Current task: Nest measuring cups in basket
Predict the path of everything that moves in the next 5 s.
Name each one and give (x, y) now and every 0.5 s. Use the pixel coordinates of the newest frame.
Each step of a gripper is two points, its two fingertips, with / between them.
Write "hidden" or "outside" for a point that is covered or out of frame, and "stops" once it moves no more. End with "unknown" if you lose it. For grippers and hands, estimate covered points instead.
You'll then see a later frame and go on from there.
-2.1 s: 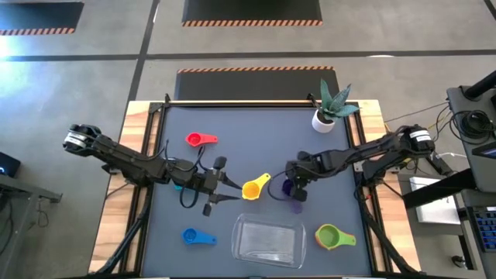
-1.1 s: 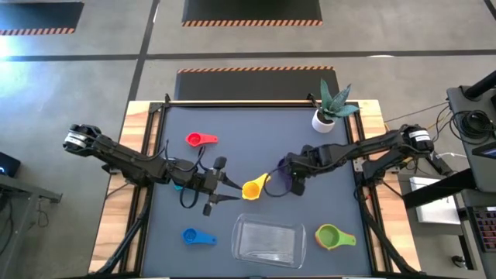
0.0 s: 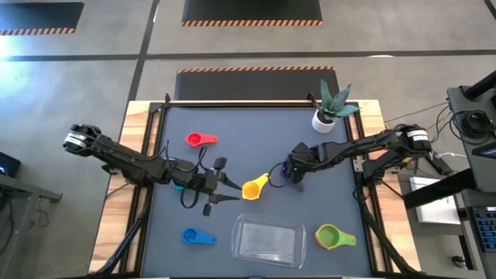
purple measuring cup: (292, 173) (292, 173) (292, 174) (291, 174) (291, 174) (289, 175) (288, 176) (300, 190) (320, 213) (333, 231) (335, 236)
robot's right gripper: (296, 168)/(307, 160) (294, 166)/(303, 156) (294, 180)/(300, 168) (293, 184)/(301, 173) (295, 183)/(300, 175) (294, 183)/(298, 177) (294, 183)/(297, 178) (305, 191)/(307, 185) (332, 226)/(332, 220) (348, 245)/(348, 238) (351, 246)/(352, 237)

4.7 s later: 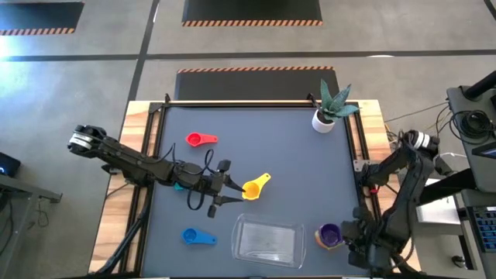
purple measuring cup: (335, 236) (335, 236) (336, 237) (335, 235) (331, 229) (318, 209) (302, 185) (296, 173) stops
green measuring cup: (334, 236) (335, 237) (335, 237) (334, 236) (330, 229) (317, 210) (301, 186) (295, 174) stops
orange measuring cup: (332, 238) (332, 238) (333, 238) (332, 236) (328, 229) (316, 209) (300, 185) (294, 174) stops
robot's left gripper: (246, 192)/(244, 200) (246, 192)/(244, 200) (246, 192)/(244, 200) (246, 192)/(244, 200) (246, 193)/(244, 200) (246, 193)/(244, 200) (241, 192)/(240, 199) (241, 191)/(239, 199) (224, 185)/(223, 192) (236, 177)/(236, 183) (248, 182)/(248, 188)
robot's right gripper: (350, 245)/(351, 238) (351, 247)/(353, 235) (348, 250)/(352, 230) (345, 247)/(349, 228) (341, 239)/(343, 227) (329, 217)/(331, 210) (309, 189)/(310, 183) (305, 181)/(307, 175) (301, 184)/(305, 174) (298, 180)/(302, 170) (299, 176)/(304, 167)

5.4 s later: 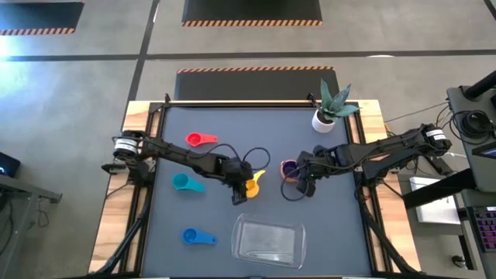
robot's left gripper: (246, 184)/(248, 190) (249, 185)/(250, 189) (245, 184)/(246, 192) (231, 186)/(231, 192) (239, 179)/(241, 185) (250, 177)/(252, 184) (244, 174)/(247, 180) (249, 176)/(253, 182) (250, 183)/(253, 188) (247, 184)/(250, 188) (250, 188)/(250, 188)
robot's right gripper: (299, 178)/(304, 168) (298, 177)/(302, 167) (291, 176)/(294, 165) (281, 178)/(283, 167) (282, 180)/(283, 169) (283, 186)/(283, 175) (282, 186)/(282, 174) (283, 186)/(284, 175) (284, 186)/(284, 175) (284, 186)/(284, 175) (287, 186)/(289, 175)

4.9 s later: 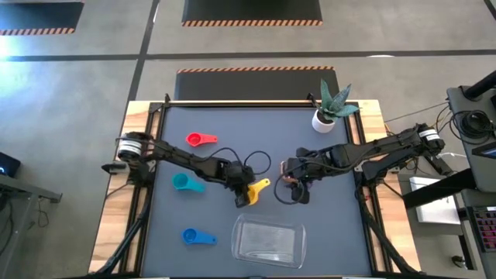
purple measuring cup: (295, 174) (295, 174) (295, 174) (293, 175) (289, 176) (287, 177) stops
orange measuring cup: (294, 174) (294, 174) (293, 174) (291, 175) (288, 176) (285, 176) stops
yellow measuring cup: (255, 191) (263, 184) (281, 177) (291, 173) (289, 173) (287, 173) stops
robot's left gripper: (250, 189)/(250, 189) (262, 176)/(262, 176) (285, 166)/(285, 166) (294, 161)/(294, 161) (291, 165)/(291, 166) (289, 158)/(284, 165) (263, 152)/(261, 157) (229, 149)/(229, 154) (219, 155)/(219, 159) (216, 154)/(217, 158) (200, 161)/(200, 165)
robot's right gripper: (287, 186)/(288, 175) (291, 182)/(293, 171) (300, 171)/(302, 160) (301, 177)/(303, 166) (300, 176)/(302, 165) (300, 176)/(303, 165) (308, 174)/(313, 165) (310, 167)/(317, 159) (300, 172)/(306, 164) (295, 182)/(301, 174) (298, 175)/(304, 168)

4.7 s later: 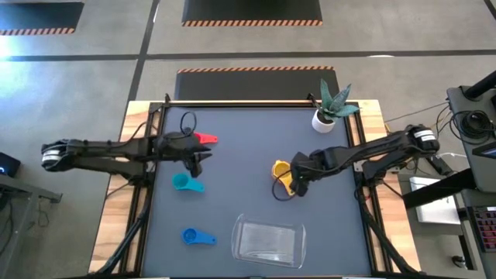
teal measuring cup: (186, 183) (186, 183) (186, 183) hidden (191, 179) (191, 177) (196, 175) (211, 173) (229, 169) (247, 160) (255, 159)
robot's left gripper: (211, 150)/(212, 154) (191, 169)/(192, 173) (187, 184)/(188, 187) (181, 182)/(183, 186) (186, 181)/(187, 185) (185, 178)/(187, 185) (187, 180)/(187, 180) (209, 175)/(209, 175) (226, 174)/(226, 174) (239, 165)/(239, 165) (248, 165)/(248, 165)
robot's right gripper: (297, 180)/(303, 172) (298, 174)/(304, 166) (298, 174)/(304, 166) (298, 175)/(304, 166) (298, 175)/(304, 166) (298, 175)/(304, 166) (298, 175)/(304, 167) (296, 180)/(301, 171) (288, 181)/(292, 171) (271, 174)/(274, 163) (266, 176)/(269, 164)

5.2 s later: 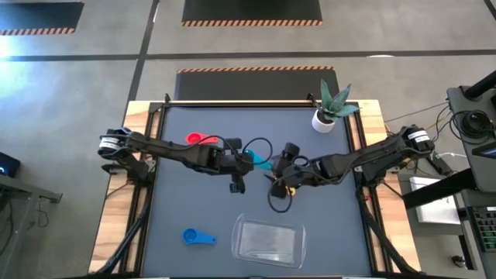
robot's right gripper: (265, 174)/(270, 159) (261, 168)/(268, 151) (259, 166)/(264, 153) (260, 162)/(262, 156) (262, 162)/(264, 157) (261, 167)/(263, 161) (260, 173)/(264, 163) (259, 168)/(265, 156) (259, 167)/(264, 156) stops

